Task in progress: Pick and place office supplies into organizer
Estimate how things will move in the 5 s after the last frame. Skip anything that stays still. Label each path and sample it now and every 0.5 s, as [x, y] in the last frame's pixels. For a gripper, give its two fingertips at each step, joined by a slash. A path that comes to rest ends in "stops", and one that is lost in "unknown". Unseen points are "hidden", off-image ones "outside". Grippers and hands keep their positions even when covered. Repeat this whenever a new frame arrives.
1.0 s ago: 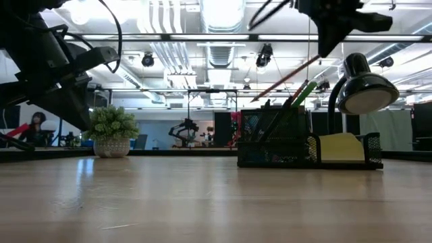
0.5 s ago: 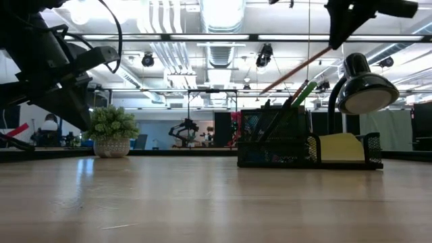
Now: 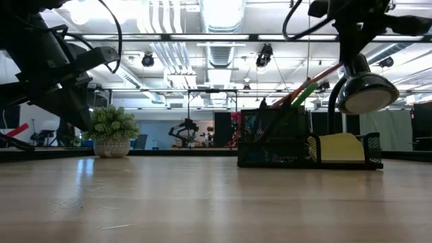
orange-red pencil: [304, 86] [296, 85] [281, 112] stops
robot's left gripper: [89, 129]/[89, 129] [91, 129]/[91, 129] [91, 132]/[91, 132] [145, 90]/[145, 90] outside outside outside [104, 14]/[104, 14] [116, 32]/[116, 32] [111, 36]/[111, 36] [113, 40]/[113, 40]
robot's right gripper: [345, 64]/[345, 64] [329, 58]/[328, 57] [316, 50]/[306, 44] [321, 4]/[322, 9] outside outside outside/[348, 15] outside/[356, 10] [333, 21]/[328, 33] [349, 24]/[343, 36] [350, 23]/[342, 35]

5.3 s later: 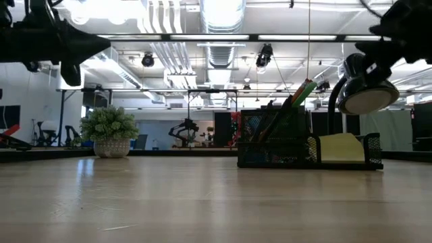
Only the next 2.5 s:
robot's left gripper: [112, 48]/[112, 48] [114, 55]/[114, 55] [116, 61]/[116, 61] [117, 65]/[117, 65] stops
robot's right gripper: [369, 29]/[357, 42] [371, 55]/[359, 65] [370, 60]/[358, 70] stops

